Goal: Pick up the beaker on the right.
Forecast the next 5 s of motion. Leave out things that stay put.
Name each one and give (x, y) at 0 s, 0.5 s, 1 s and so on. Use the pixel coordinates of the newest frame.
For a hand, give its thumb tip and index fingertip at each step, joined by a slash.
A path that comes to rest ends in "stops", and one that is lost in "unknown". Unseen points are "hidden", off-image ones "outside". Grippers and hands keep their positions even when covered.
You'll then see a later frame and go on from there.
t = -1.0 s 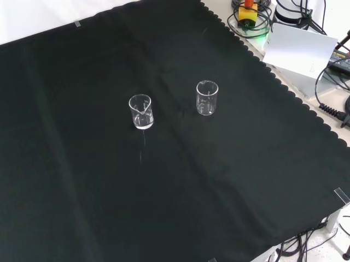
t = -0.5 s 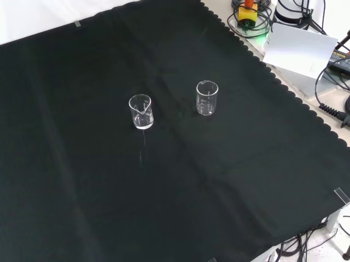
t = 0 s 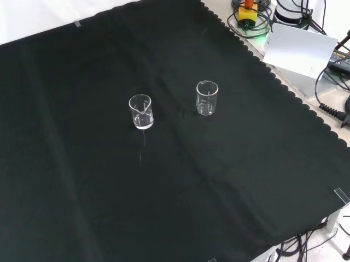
white five-fingered robot hand: outside outside outside (150, 24)/(111, 15) (142, 32)/(101, 22) (146, 56)/(105, 52) (152, 73)/(110, 73) (156, 85)/(114, 89) (156, 92)/(115, 97) (156, 97)/(115, 102) (156, 101)/(117, 108)

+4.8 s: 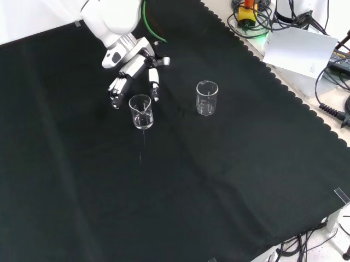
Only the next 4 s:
small clear glass beaker: (141, 111) (141, 111) (141, 111) (141, 112) (141, 112) (141, 112) (140, 112) (138, 105) (134, 92)
white five-fingered robot hand: (156, 100)/(116, 107) (157, 102)/(118, 110) (158, 105)/(119, 113) (158, 107)/(120, 116) (157, 110)/(121, 118) (157, 112)/(122, 121) (156, 112)/(125, 122) (153, 106)/(126, 116) (150, 94)/(121, 101)

